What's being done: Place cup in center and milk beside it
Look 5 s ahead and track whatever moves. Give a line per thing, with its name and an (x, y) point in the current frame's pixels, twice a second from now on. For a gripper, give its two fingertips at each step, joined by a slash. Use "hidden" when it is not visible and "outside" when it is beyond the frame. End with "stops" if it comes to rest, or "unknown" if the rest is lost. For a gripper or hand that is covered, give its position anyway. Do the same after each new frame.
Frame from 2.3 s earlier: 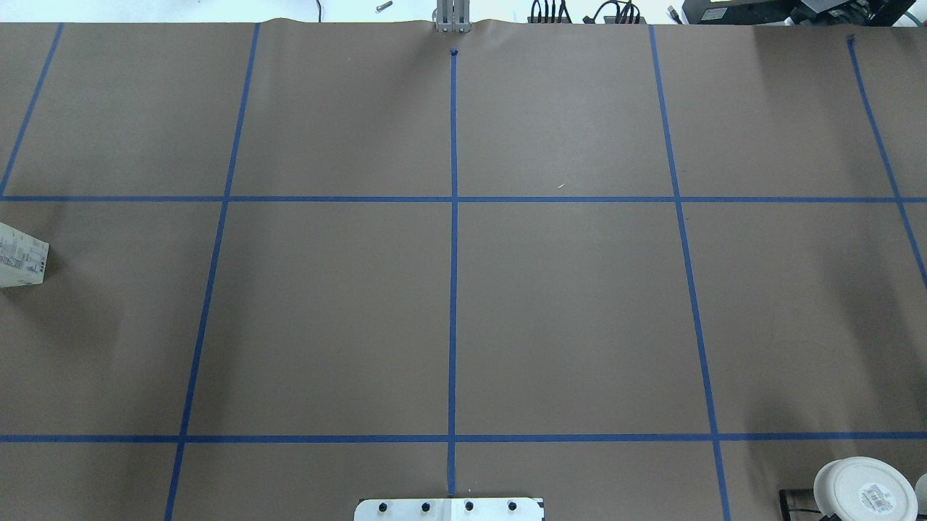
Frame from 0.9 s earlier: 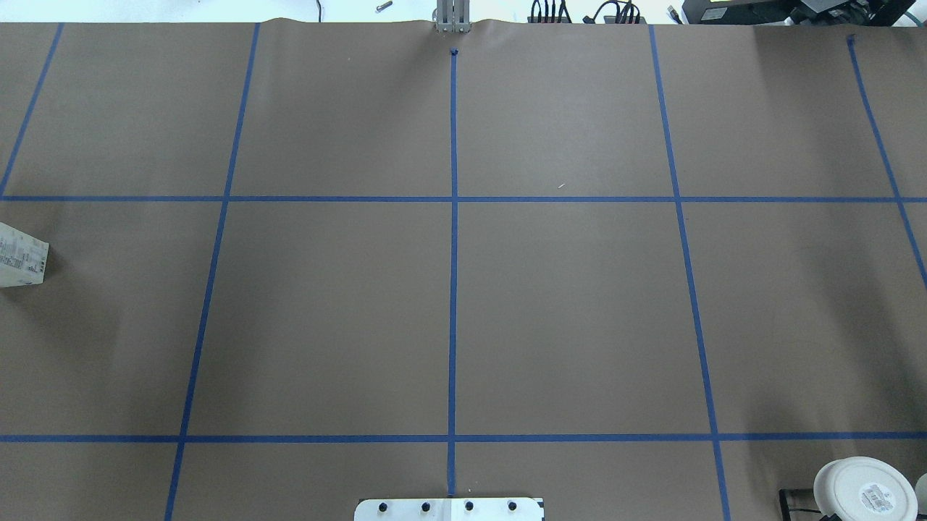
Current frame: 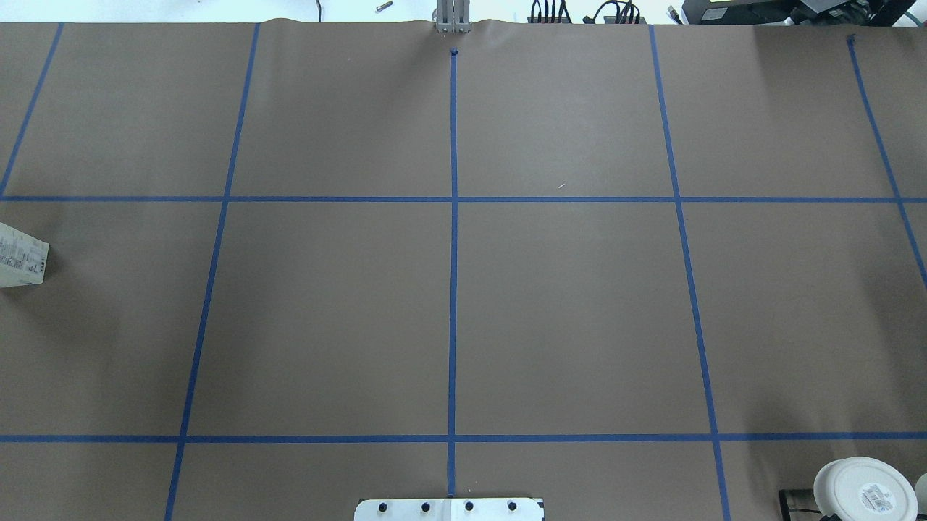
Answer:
white mug: hidden hidden hidden hidden (913, 152) (746, 163) (601, 182) (537, 224) (473, 266) (450, 281) (450, 281)
robot's right gripper: outside outside outside outside outside (745, 124)/(747, 123) (559, 184)/(562, 183) (452, 253)/(455, 253) (432, 281)/(435, 281) (423, 281)/(436, 281) (400, 232)/(456, 234)

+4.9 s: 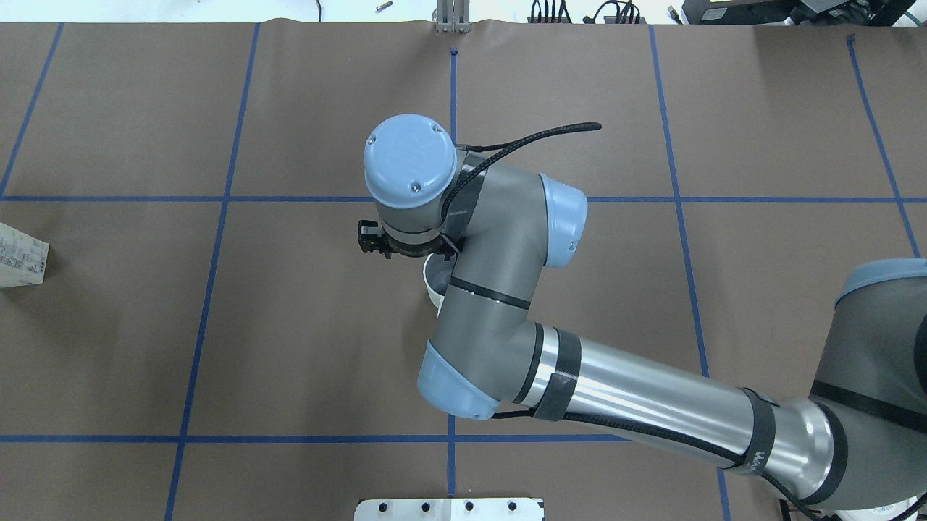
blue and white milk carton: (17, 256) (17, 256) (17, 256) (17, 256) (17, 256) (17, 256) (17, 256) (17, 257) (17, 258) (19, 248) (55, 229)
robot's left gripper: outside outside outside outside outside outside outside outside outside outside outside/(16, 173)
robot's right gripper: (397, 251)/(447, 253) (488, 134)/(549, 133) (738, 88)/(795, 73) outside outside outside stops

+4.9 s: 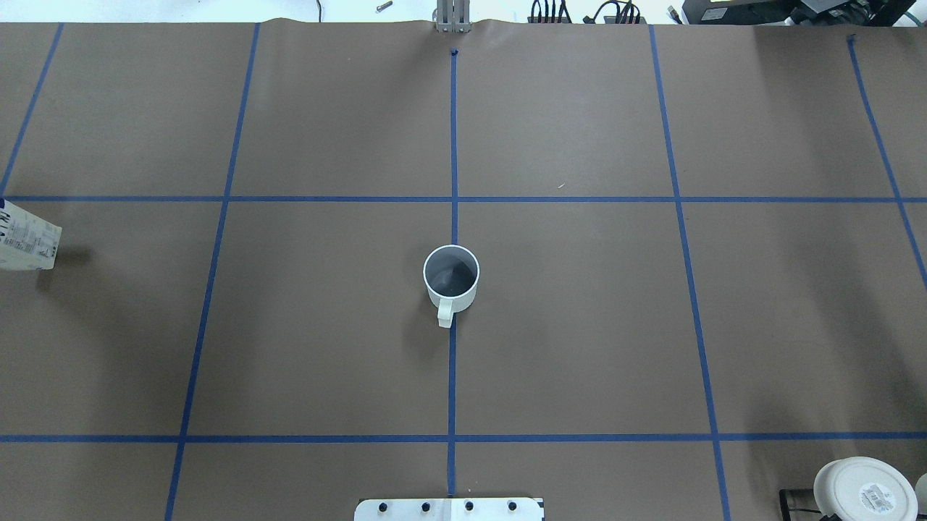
blue and white milk carton: (23, 236) (170, 203) (300, 235) (371, 261) (390, 264) stops
robot's left gripper: outside (130, 178)/(165, 171) (276, 216)/(312, 209) (351, 242)/(386, 235) (368, 247)/(402, 241) (354, 240)/(416, 230) (306, 205)/(371, 193) (142, 168)/(207, 172) outside outside outside

